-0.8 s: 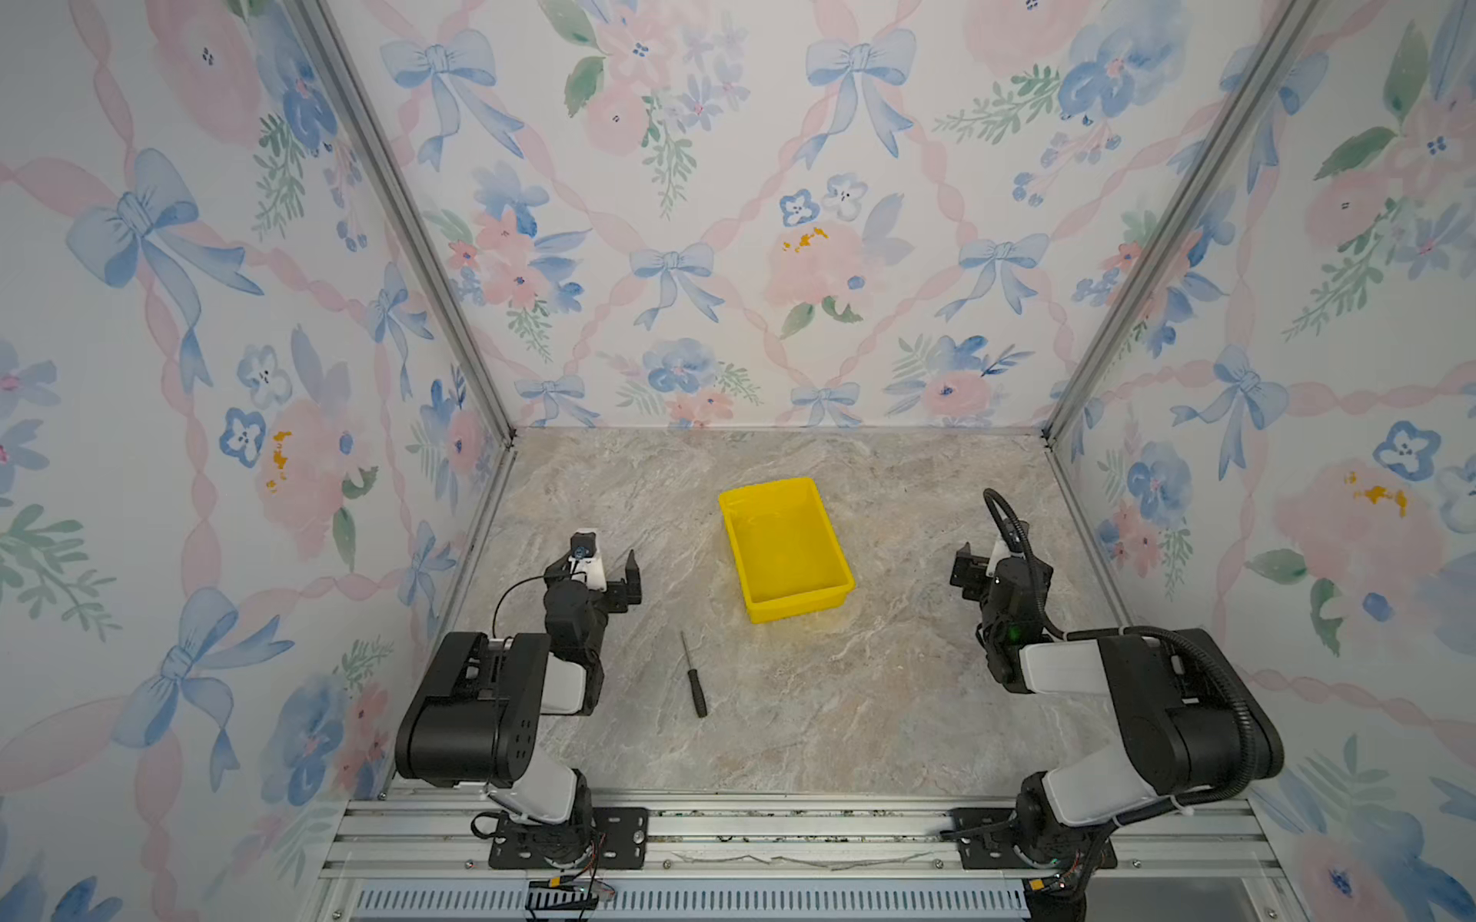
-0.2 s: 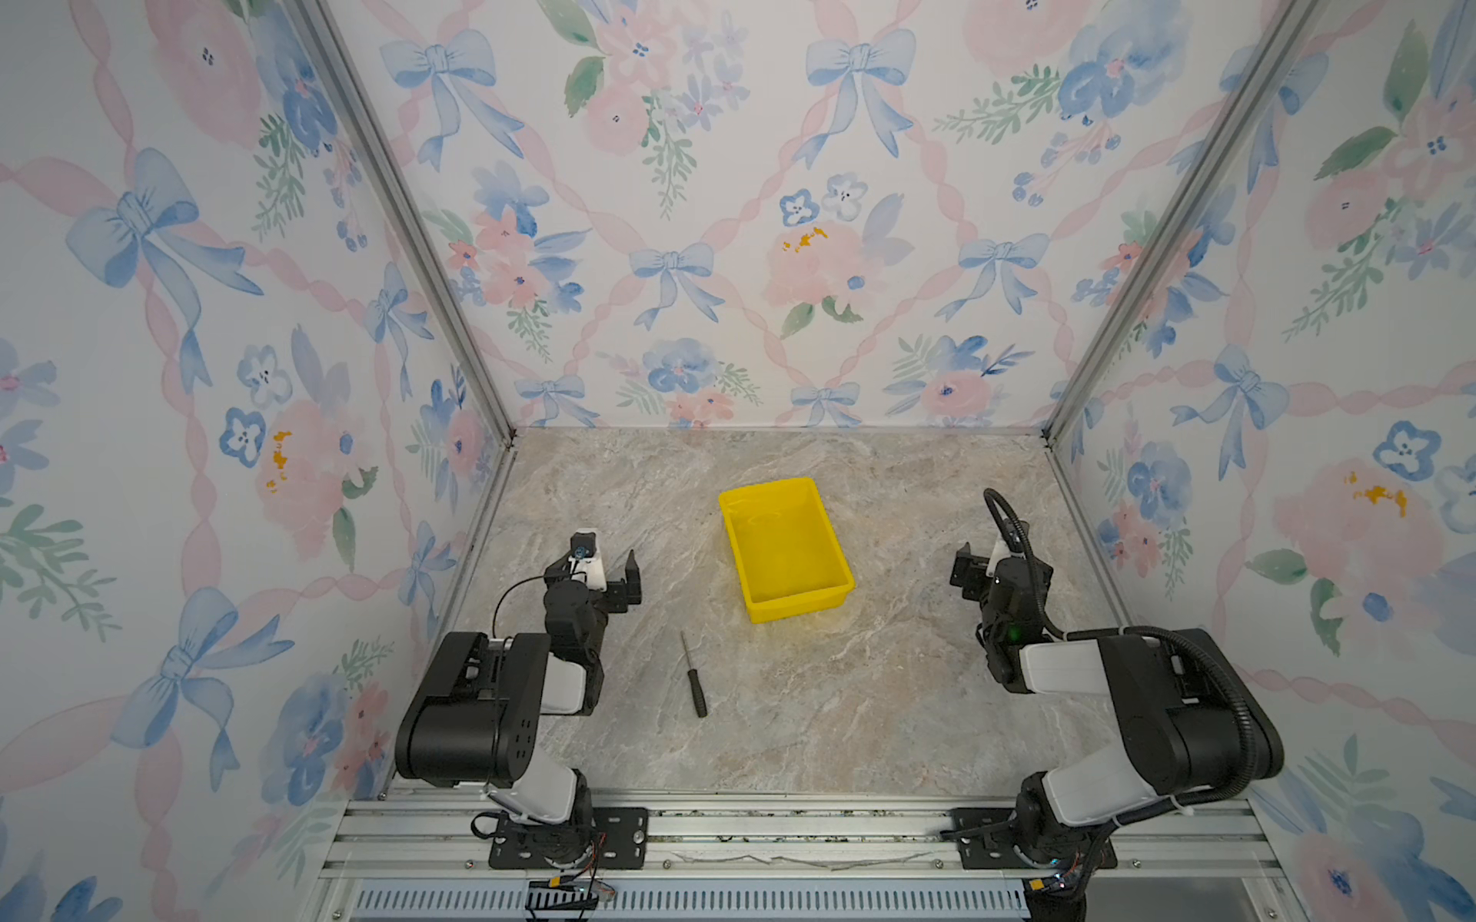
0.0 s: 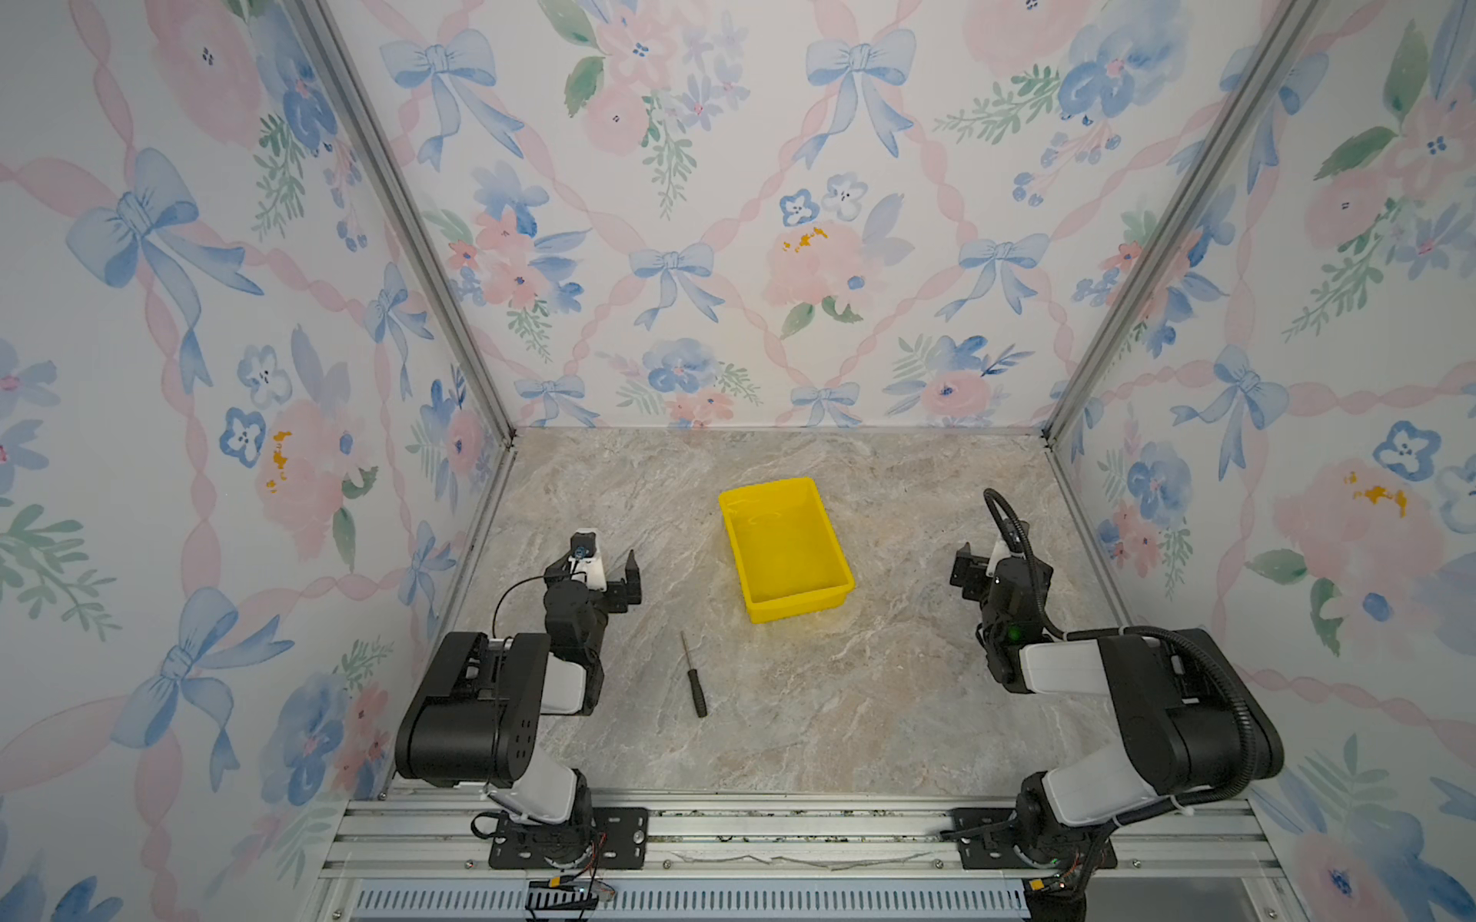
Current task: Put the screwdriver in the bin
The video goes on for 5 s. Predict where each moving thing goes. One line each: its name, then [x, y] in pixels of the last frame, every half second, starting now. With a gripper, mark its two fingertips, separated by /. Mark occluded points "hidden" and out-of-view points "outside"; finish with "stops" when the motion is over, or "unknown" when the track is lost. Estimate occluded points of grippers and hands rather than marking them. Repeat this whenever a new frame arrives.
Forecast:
left gripper: [567, 553]/[632, 549] [558, 551]/[625, 546] [549, 548]/[617, 542] [560, 556]/[629, 552] [605, 582]/[657, 581] [647, 624]/[686, 623] [672, 674]/[707, 670] [685, 696]/[713, 691] [692, 696]/[706, 694] [697, 676]/[711, 674] [727, 611]/[741, 609]
right gripper: [964, 544]/[1026, 544] [959, 551]/[1022, 551] [950, 537]/[1015, 538] [941, 536]/[1006, 539] [929, 565]/[986, 565] [903, 579]/[951, 578] [894, 587]/[931, 587] [890, 590]/[922, 590] [893, 588]/[925, 588] stops

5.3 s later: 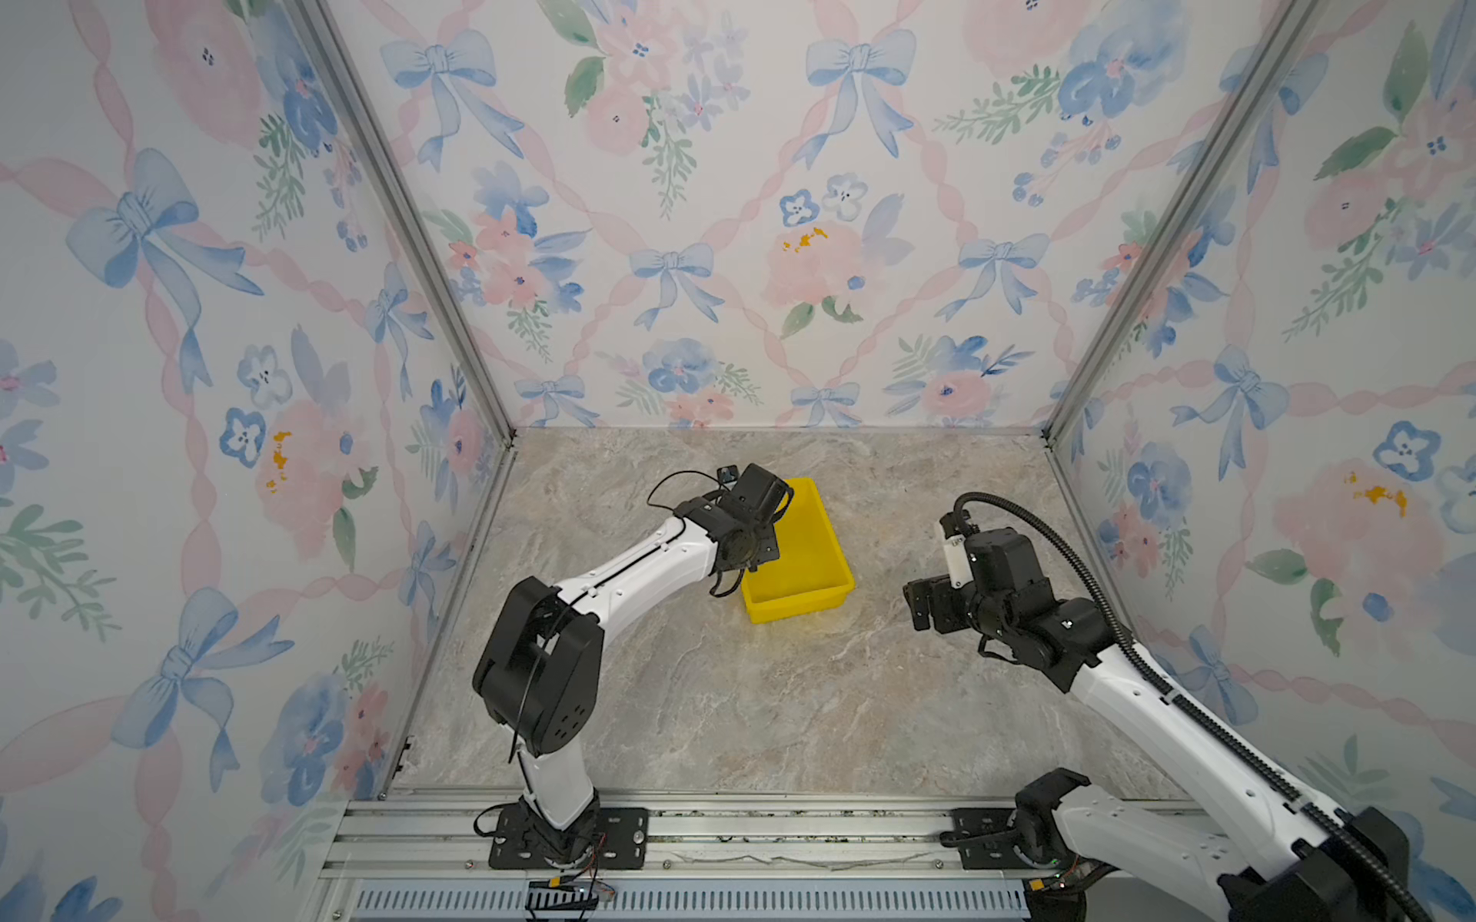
left gripper: [752, 558]/[766, 556] [772, 554]/[786, 552] [774, 564]/[788, 562] [772, 565]/[789, 562] [771, 559]/[796, 557] [761, 539]/[798, 539] [666, 556]/[713, 555] [573, 584]/[631, 579] [546, 605]/[617, 592] [555, 586]/[623, 578] [559, 562]/[626, 555]
right gripper: [906, 588]/[939, 588] [910, 585]/[942, 585] [912, 585]/[944, 585] [917, 583]/[950, 583] [927, 581]/[962, 581] [953, 583]/[995, 586] [985, 590]/[1037, 596] [991, 610]/[1048, 613] [986, 605]/[1048, 605] [972, 571]/[1036, 571] [962, 545]/[1026, 545]

